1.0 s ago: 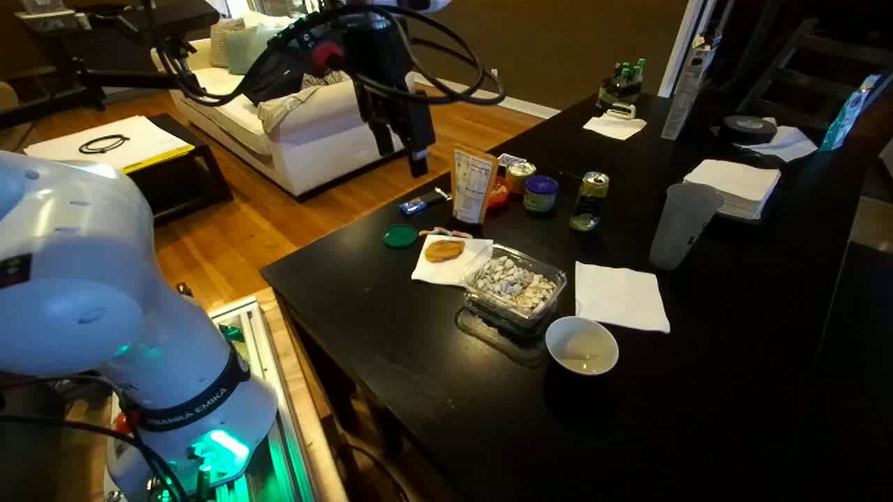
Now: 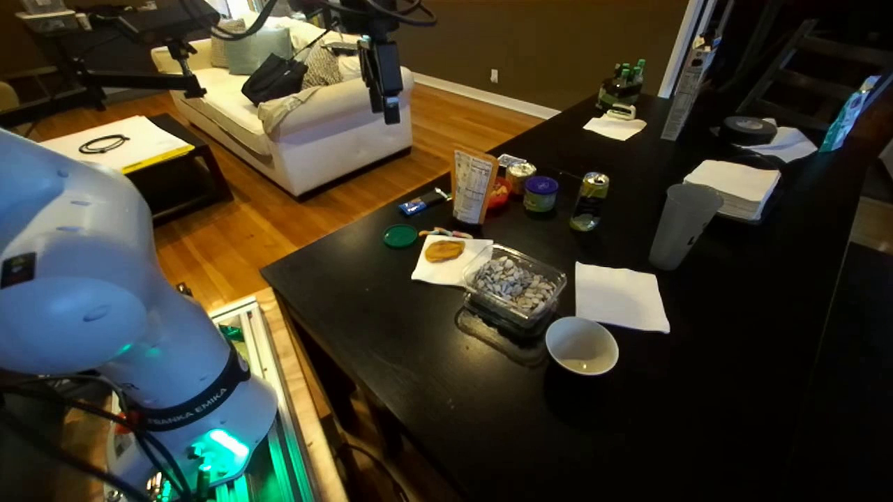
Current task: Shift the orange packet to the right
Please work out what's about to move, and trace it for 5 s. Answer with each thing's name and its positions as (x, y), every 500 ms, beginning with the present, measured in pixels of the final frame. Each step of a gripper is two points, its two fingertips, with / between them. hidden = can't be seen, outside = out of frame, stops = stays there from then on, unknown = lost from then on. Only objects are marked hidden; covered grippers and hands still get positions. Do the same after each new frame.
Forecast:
orange packet: (473, 187) (473, 187) (473, 187) (473, 187) (473, 187) (473, 187) (474, 187) (490, 182) (507, 184) (523, 191) (531, 195)
gripper: (395, 122)/(382, 112) (423, 107)/(423, 96) (433, 109)/(437, 97) (433, 105)/(449, 92) (458, 128)/(483, 113) (476, 159)/(498, 146) (484, 168)/(492, 164) (495, 160)/(496, 159) (517, 155)/(518, 155) (527, 163)/(528, 163) (535, 174)/(536, 174)

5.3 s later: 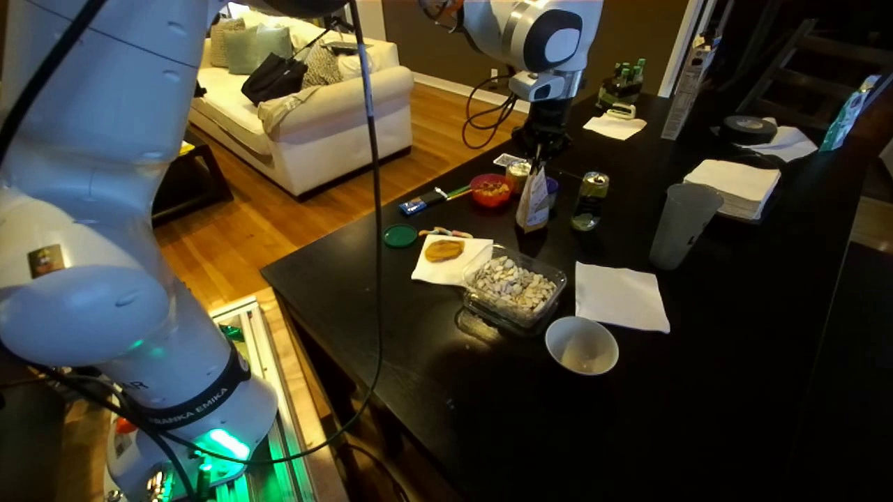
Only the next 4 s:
orange packet: (533, 197) (538, 197) (545, 194) (553, 190) (557, 188) stops
gripper: (535, 174)/(536, 174) (538, 175)/(539, 175) (554, 175)/(555, 175) (553, 167)/(554, 167) (563, 165)/(564, 165) (558, 161)/(575, 164) (574, 155)/(616, 157) (559, 173)/(603, 171) (537, 189)/(575, 179)

